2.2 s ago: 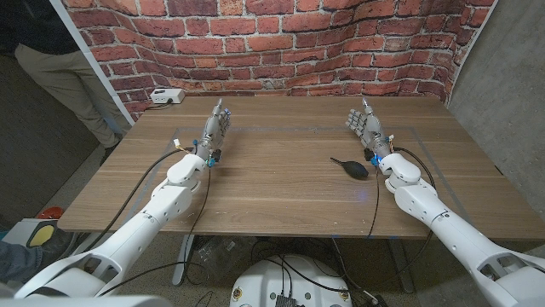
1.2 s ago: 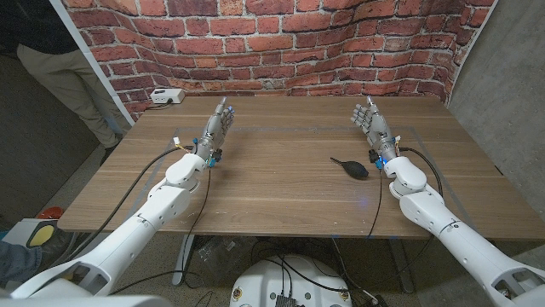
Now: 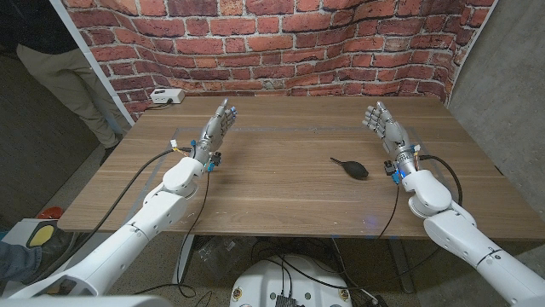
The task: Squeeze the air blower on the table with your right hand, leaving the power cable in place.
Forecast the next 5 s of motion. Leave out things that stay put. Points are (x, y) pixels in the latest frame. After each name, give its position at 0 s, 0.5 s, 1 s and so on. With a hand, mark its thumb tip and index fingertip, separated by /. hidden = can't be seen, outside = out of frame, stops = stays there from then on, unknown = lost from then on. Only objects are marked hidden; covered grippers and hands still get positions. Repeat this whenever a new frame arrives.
left robot hand: (227, 100)/(234, 108) (228, 101)/(235, 109) (229, 103)/(236, 111) (230, 103)/(237, 110) (232, 105)/(238, 111) (231, 107)/(237, 113) stops
right robot hand: (378, 102)/(369, 107) (382, 111)/(374, 113) (381, 118)/(377, 117) (375, 125)/(378, 118) (368, 130)/(378, 119) (359, 136)/(374, 121) (354, 140)/(369, 125) (350, 144)/(365, 129) (347, 149)/(362, 132) (347, 154)/(360, 138) (347, 159)/(361, 143)
bystander's hand: outside (89, 67)/(85, 74) (89, 68)/(84, 75) (86, 69)/(78, 76) (86, 68)/(78, 75) (85, 68)/(78, 75) (84, 68)/(76, 75) (77, 68)/(70, 75) (50, 68)/(52, 76) (83, 65)/(76, 71) (61, 70)/(64, 77)

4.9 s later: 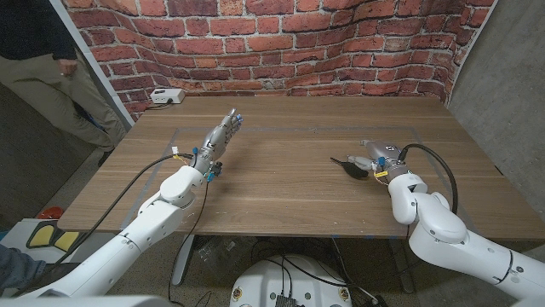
black rubber air blower: (353, 169) (353, 169) (353, 169) (353, 169) (353, 168) (353, 168) (352, 165) (351, 163) (354, 153) (358, 136) (358, 134)
right robot hand: (347, 158)/(361, 142) (343, 163)/(361, 148) (342, 167)/(359, 152) (344, 169)/(359, 154) (347, 171)/(359, 157) (348, 173)/(358, 158) (347, 171)/(357, 156) (346, 169)/(355, 154) (349, 159)/(359, 145) (353, 142)/(362, 129) (355, 140)/(363, 126)

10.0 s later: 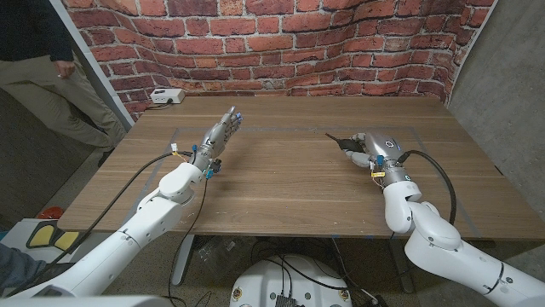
black rubber air blower: (349, 146) (344, 154) (343, 161) (343, 164) stops
right robot hand: (347, 152)/(353, 138) (339, 161)/(348, 147) (337, 168)/(346, 153) (335, 168)/(346, 154) (334, 165)/(346, 151) (332, 161)/(347, 148) (336, 146)/(348, 137) (344, 130)/(350, 127) (356, 116)/(356, 119) (368, 108)/(355, 115) (373, 105)/(357, 113)
bystander's hand: (59, 71)/(60, 78) (59, 70)/(62, 78) (60, 70)/(63, 78) (61, 70)/(63, 77) (61, 69)/(64, 77) (62, 69)/(65, 77) (64, 68)/(66, 76) (66, 68)/(68, 76) (76, 72)/(79, 80) (81, 72)/(83, 79) (81, 72)/(83, 79)

